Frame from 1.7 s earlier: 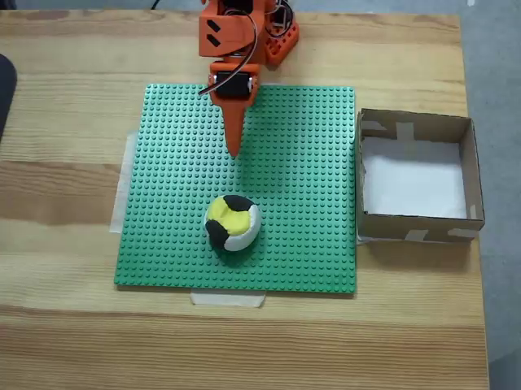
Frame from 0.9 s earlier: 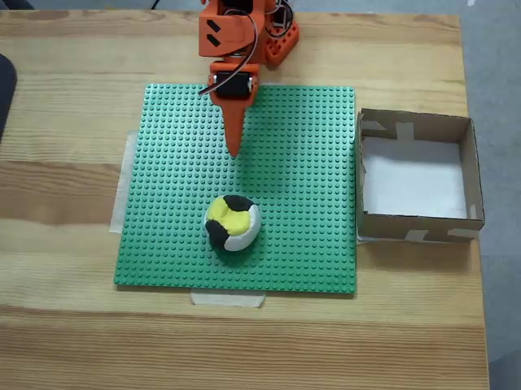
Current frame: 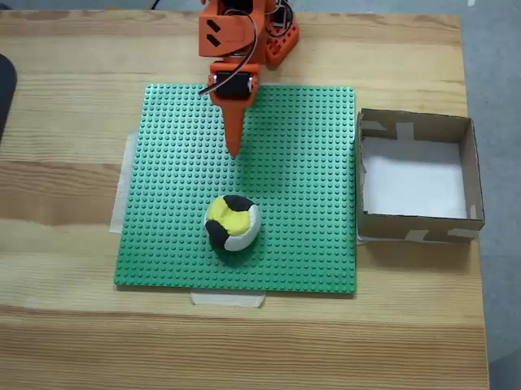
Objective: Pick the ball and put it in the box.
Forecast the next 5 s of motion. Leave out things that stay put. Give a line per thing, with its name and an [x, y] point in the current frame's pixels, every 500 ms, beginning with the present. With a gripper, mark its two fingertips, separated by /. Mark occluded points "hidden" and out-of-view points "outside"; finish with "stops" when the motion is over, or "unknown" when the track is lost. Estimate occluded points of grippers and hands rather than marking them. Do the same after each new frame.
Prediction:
orange robot gripper: [234, 155]/[234, 154] [235, 155]/[235, 154] [235, 155]/[236, 154] [234, 154]/[234, 154] [233, 154]/[233, 153] [230, 152]/[231, 151] [227, 152]/[228, 150] [226, 159]/[226, 156] [223, 171]/[224, 166] [220, 191]/[222, 179] [220, 209]/[222, 187]

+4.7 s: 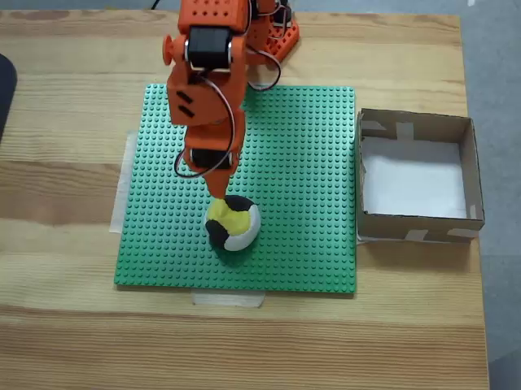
yellow, black and white ball: [232, 223] [232, 223] [232, 223] [232, 223] [232, 225] [232, 226] [232, 225] [231, 220] [231, 212] [228, 207] [234, 204]
orange robot gripper: [219, 197]/[221, 183] [222, 217]/[224, 189] [225, 235]/[226, 195] [225, 245]/[226, 200] [225, 245]/[226, 202] [226, 241]/[226, 204] [226, 237]/[226, 204] [226, 224]/[225, 200] [225, 214]/[225, 194] [223, 208]/[223, 190] [230, 203]/[229, 186]

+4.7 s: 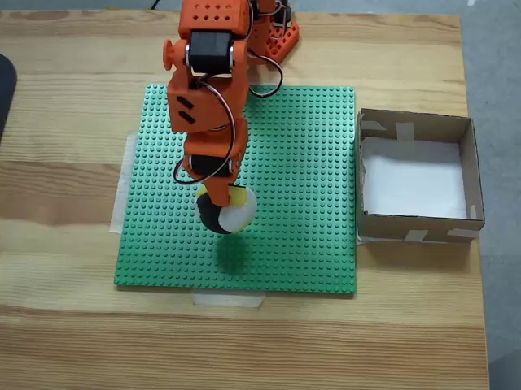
yellow, black and white ball: [226, 205] [240, 203] [298, 190] [364, 157] [417, 131] [432, 125] [432, 139] [431, 149] [429, 158] [427, 163] [425, 175]
orange robot gripper: [221, 205]/[221, 187] [237, 202]/[235, 185] [298, 188]/[294, 173] [366, 155]/[358, 143] [420, 127]/[409, 118] [434, 122]/[422, 114] [436, 137]/[423, 128] [436, 148]/[422, 138] [435, 157]/[421, 146] [433, 163]/[419, 152] [437, 167]/[420, 155]

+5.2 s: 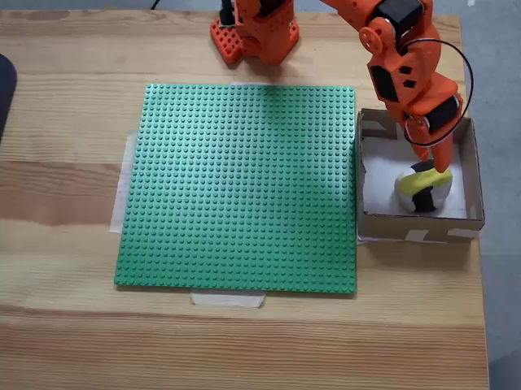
orange robot gripper: [441, 171]/[423, 157] [426, 145]/[420, 141] [379, 130]/[376, 128] [306, 138]/[305, 136] [252, 143]/[253, 142] [237, 148]/[238, 147] [239, 155]/[240, 154] [238, 157]/[239, 156] [236, 158]/[237, 157] stops

